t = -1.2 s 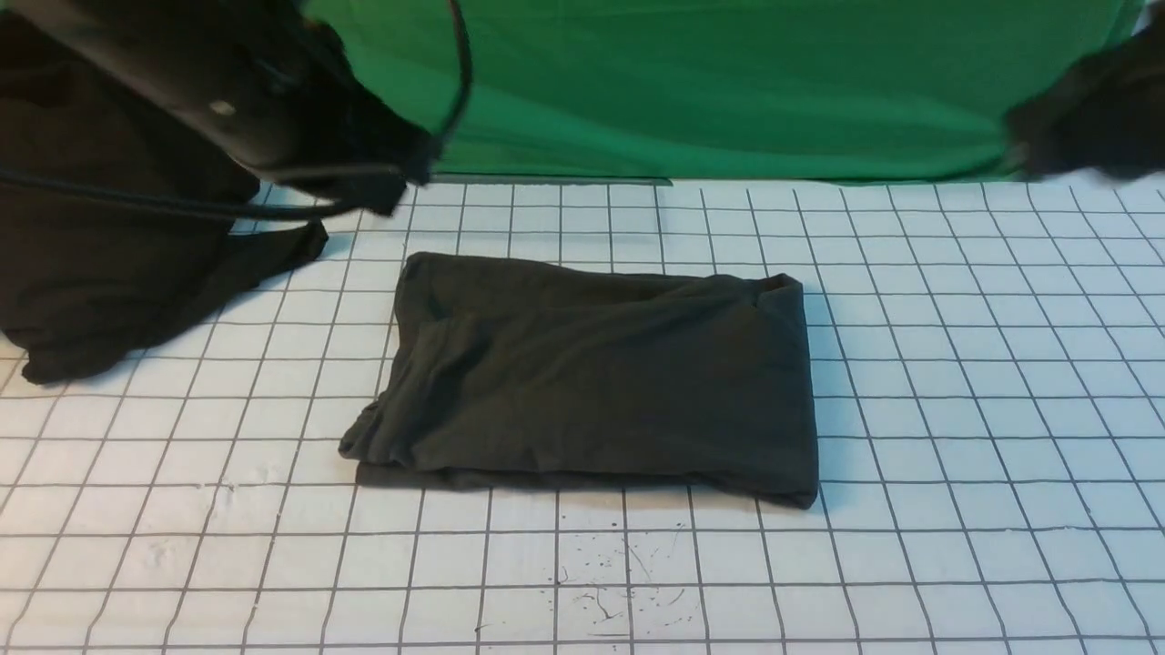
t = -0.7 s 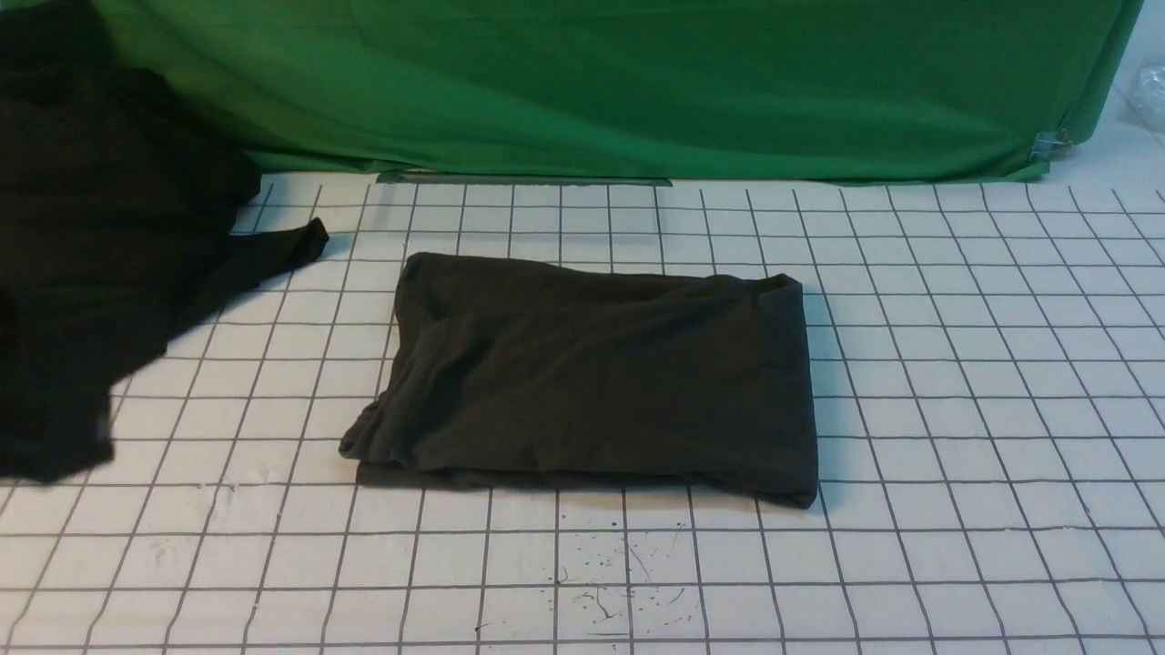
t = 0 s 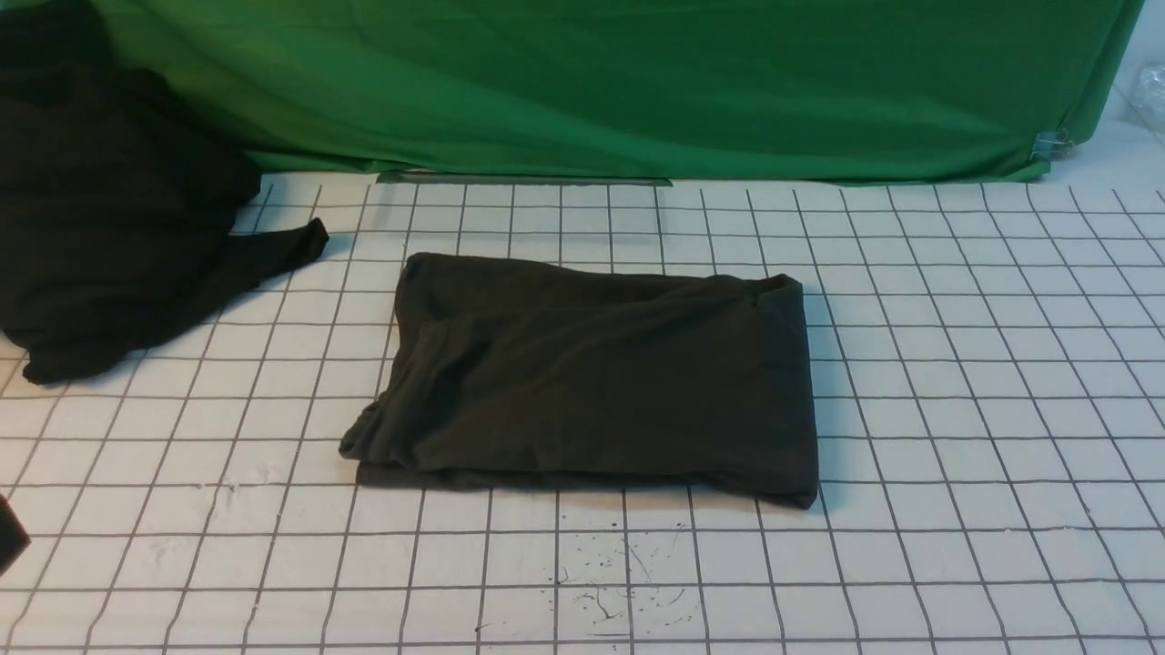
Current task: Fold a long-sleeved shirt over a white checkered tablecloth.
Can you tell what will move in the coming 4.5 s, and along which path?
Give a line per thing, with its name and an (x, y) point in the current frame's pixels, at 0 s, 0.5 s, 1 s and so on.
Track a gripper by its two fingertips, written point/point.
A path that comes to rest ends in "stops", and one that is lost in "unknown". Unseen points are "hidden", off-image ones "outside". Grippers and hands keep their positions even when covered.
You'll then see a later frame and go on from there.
robot's left gripper: outside outside outside (12, 597)/(14, 597) stops

